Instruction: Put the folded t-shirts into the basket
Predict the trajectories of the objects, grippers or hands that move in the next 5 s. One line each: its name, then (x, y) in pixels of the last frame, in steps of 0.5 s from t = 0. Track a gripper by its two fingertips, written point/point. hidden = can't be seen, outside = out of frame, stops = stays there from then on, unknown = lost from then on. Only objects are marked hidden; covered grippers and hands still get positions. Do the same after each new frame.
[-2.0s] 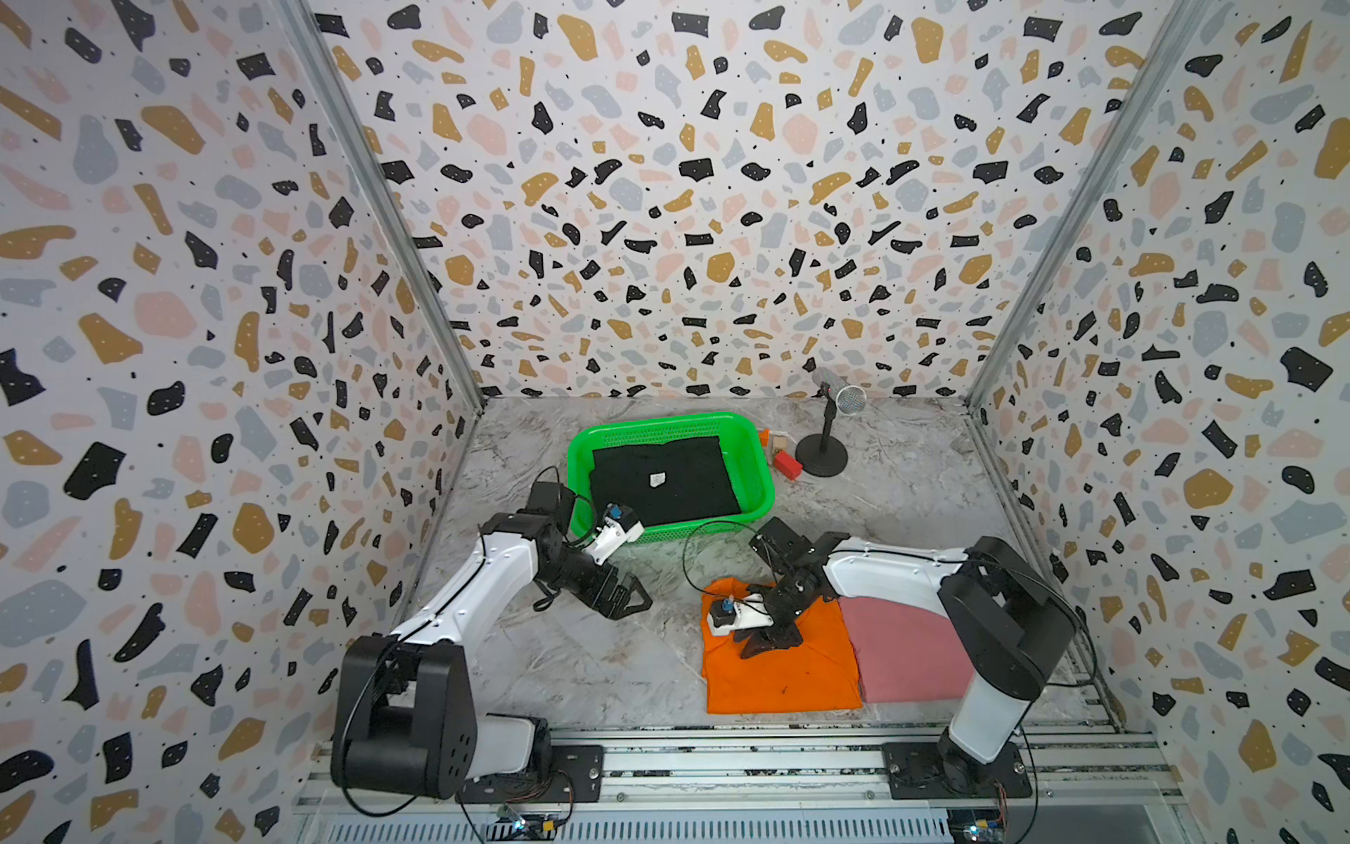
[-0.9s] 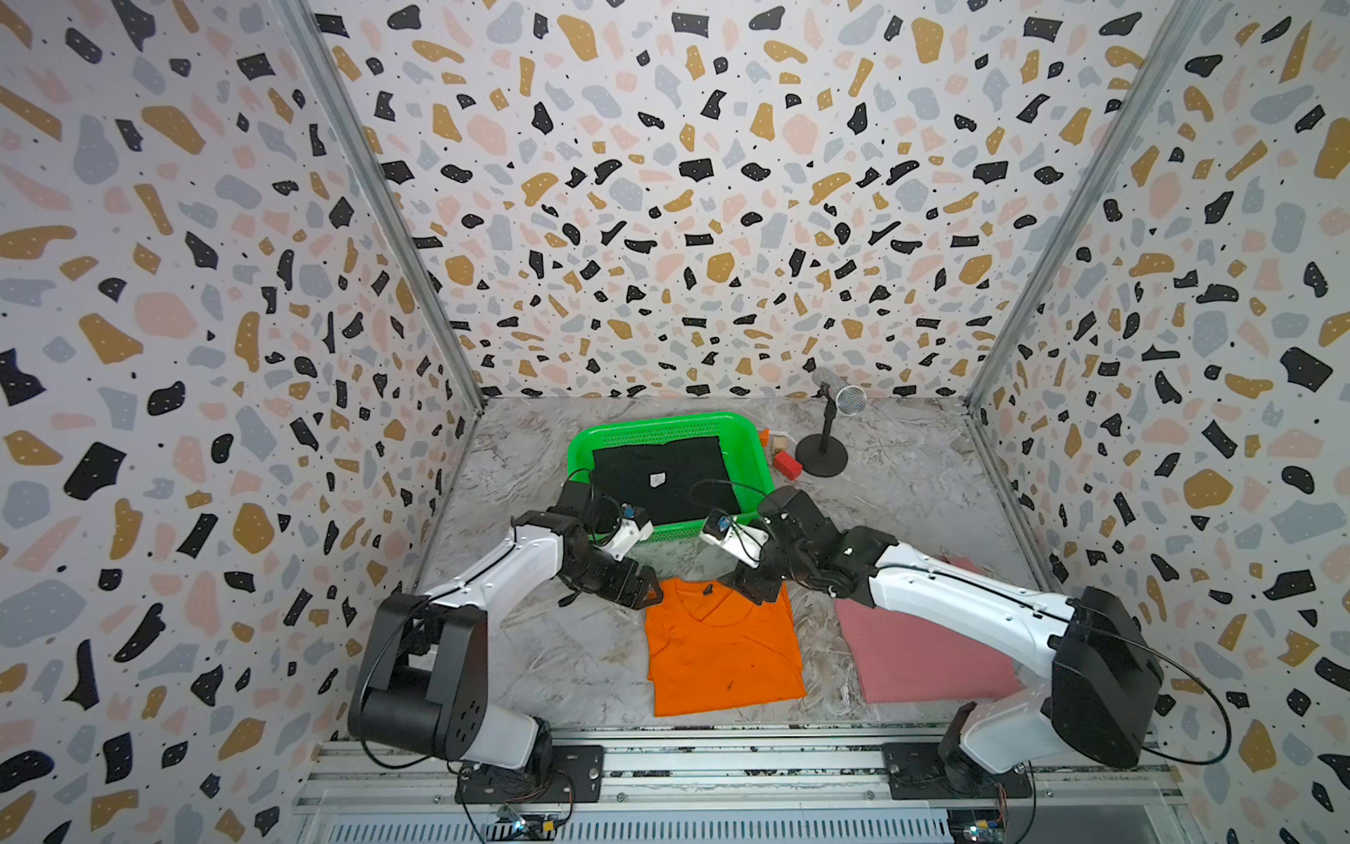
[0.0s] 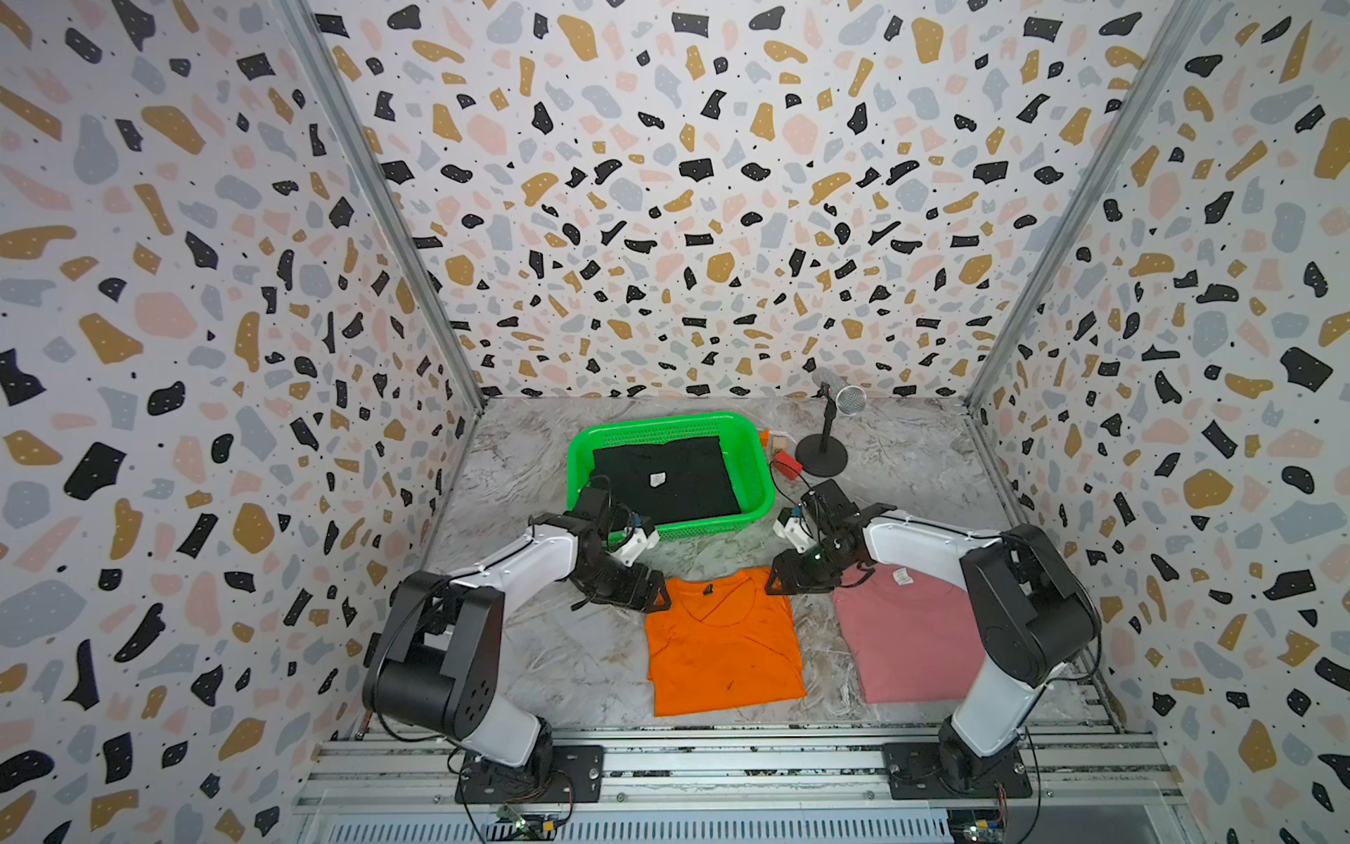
orange folded t-shirt: (721, 644) (721, 644) (721, 644) (723, 638) (722, 622) (706, 574) (682, 507) (662, 487) (660, 475) stops
left gripper: (671, 601)/(654, 612) (671, 606)/(660, 614) (666, 607)/(659, 614) (664, 604)/(658, 611) (663, 593)/(656, 600) (649, 560)/(644, 567) (625, 499)/(621, 505) (610, 453)/(605, 459) (610, 437)/(606, 444) (613, 444)/(609, 450) (616, 449)/(610, 459)
right gripper: (772, 593)/(768, 576) (770, 582)/(766, 572) (765, 581)/(763, 573) (762, 572)/(758, 565) (760, 554)/(757, 548) (754, 520)/(752, 512) (737, 451)/(735, 443) (721, 440)/(719, 434) (713, 431)/(711, 424) (713, 436)/(711, 429) (715, 446)/(713, 436)

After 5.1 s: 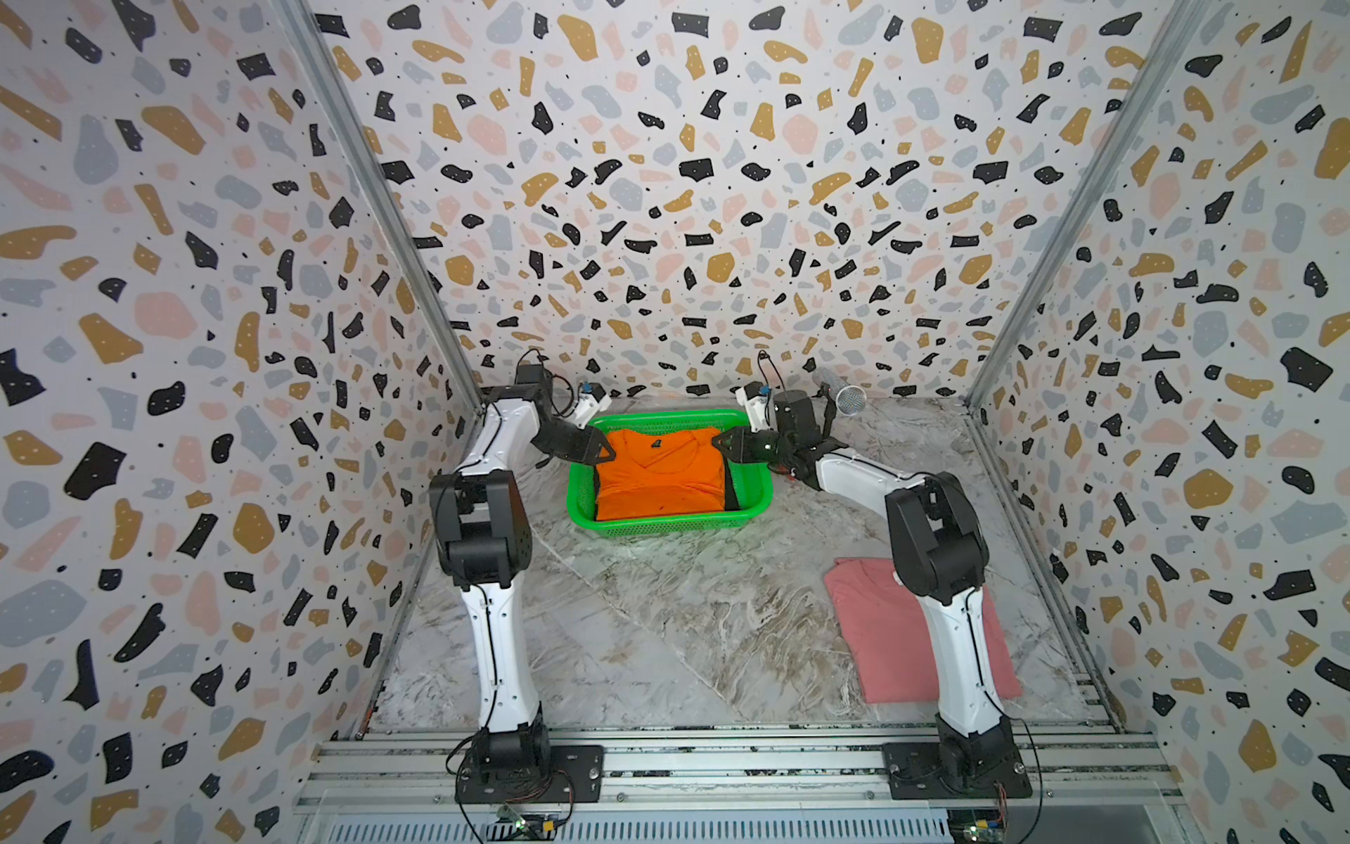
pink folded t-shirt: (920, 629) (920, 629) (920, 629) (907, 626) (867, 616) (856, 610) (856, 610) (856, 610) (858, 611) (861, 621) (833, 624)
left gripper: (616, 449)/(610, 460) (618, 428)/(608, 442) (651, 461)/(635, 483) (741, 551)/(716, 567) (776, 582)/(755, 595) (776, 578)/(759, 595) (799, 565)/(785, 587) (806, 550)/(793, 570) (804, 548)/(793, 562) (799, 561)/(788, 572) (768, 574)/(753, 585)
right gripper: (715, 447)/(713, 437) (735, 430)/(729, 413) (820, 485)/(813, 464) (859, 605)/(852, 584) (816, 610)/(799, 589) (865, 565)/(844, 538) (954, 595)/(930, 565) (940, 592)/(923, 567) (937, 589)/(918, 561) (938, 590)/(919, 561) (928, 592)/(907, 565)

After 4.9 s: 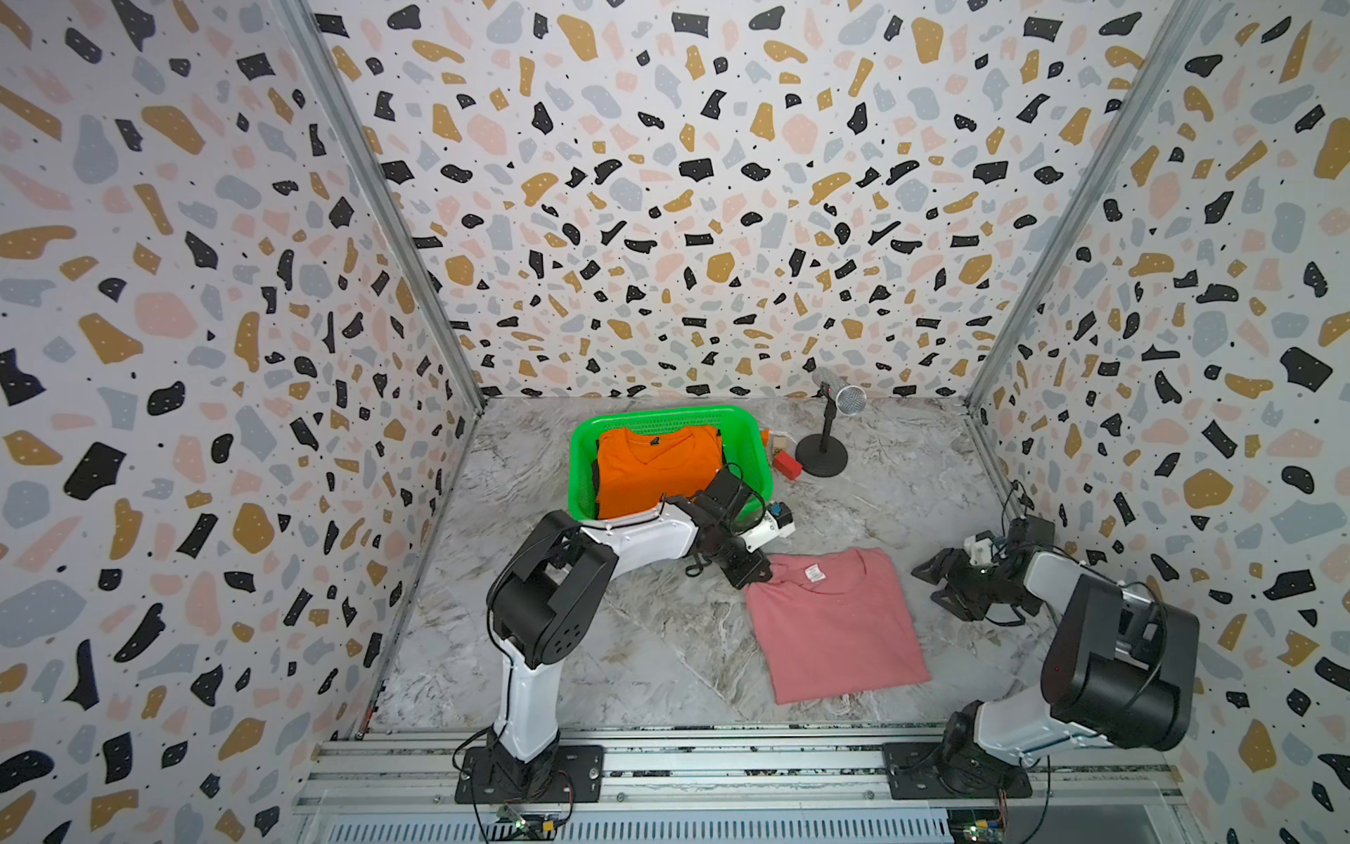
pink folded t-shirt: (835, 625) (825, 623) (825, 622) (823, 622) (823, 619) (823, 610) (819, 582) (765, 530) (696, 487) (670, 472) (668, 470)
left gripper: (770, 574)/(755, 584) (760, 576)/(745, 586) (757, 576)/(745, 587) (755, 576)/(743, 587) (753, 576)/(740, 585) (755, 574)/(742, 582) (753, 551)/(742, 560) (699, 502)/(690, 511) (630, 455)/(623, 463) (606, 433)/(602, 441) (610, 432)/(604, 441)
right gripper: (932, 599)/(911, 572) (911, 562)/(889, 540) (886, 561)/(864, 540) (880, 563)/(857, 548) (868, 555)/(856, 547) (869, 541)/(862, 533) (873, 516)/(866, 507) (832, 474)/(826, 466) (764, 434)/(758, 426) (732, 419)/(726, 410) (726, 422)/(717, 411)

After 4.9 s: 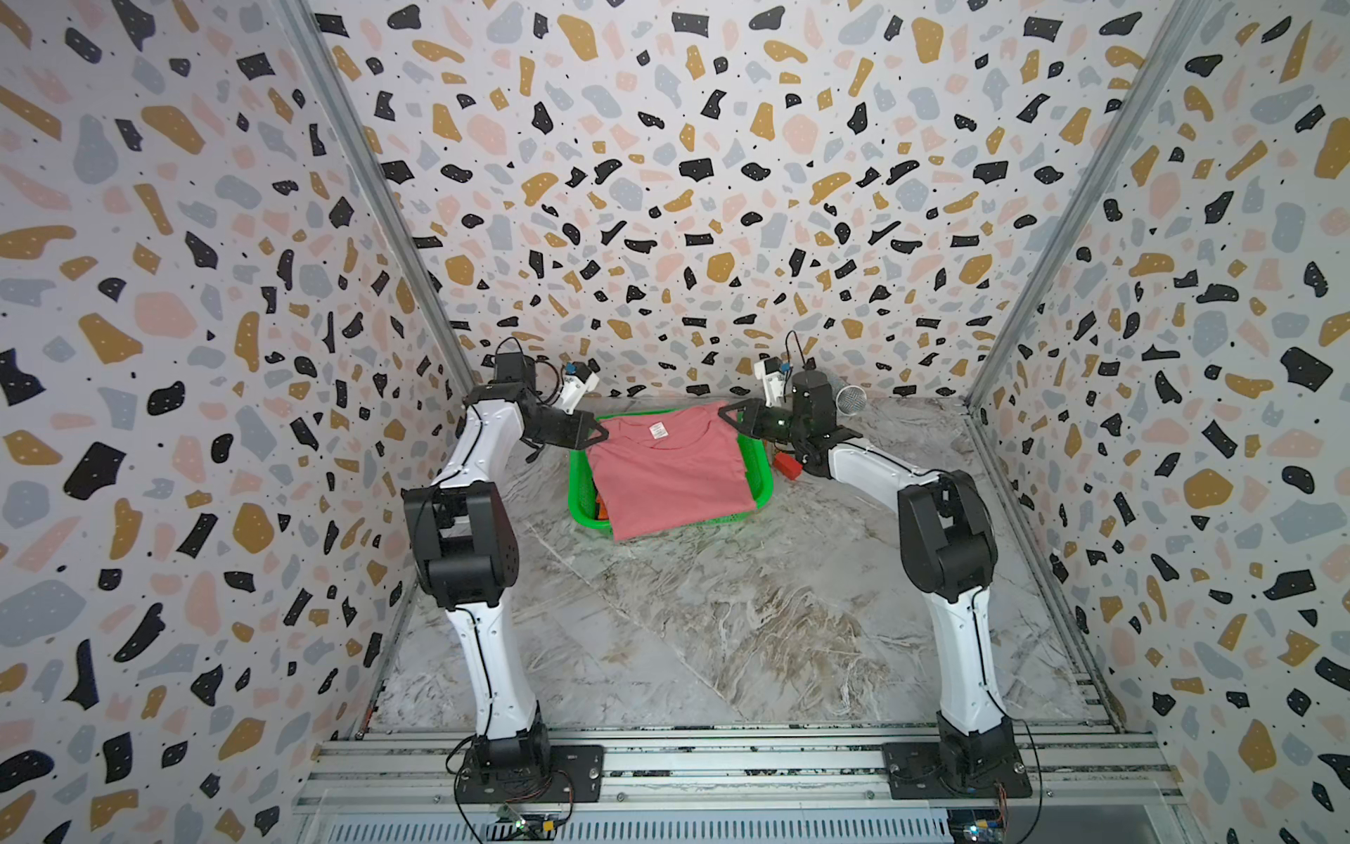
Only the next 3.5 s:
left gripper: (610, 433)/(603, 441) (616, 431)/(608, 441) (614, 407)/(603, 424) (580, 443)/(577, 473) (598, 496)/(596, 527) (617, 540)/(615, 571) stops
right gripper: (726, 422)/(717, 411) (727, 424)/(714, 407) (742, 416)/(730, 392) (838, 473)/(834, 443) (869, 531)/(867, 500) (885, 575)/(883, 545) (882, 568)/(880, 540) (880, 561)/(877, 534)

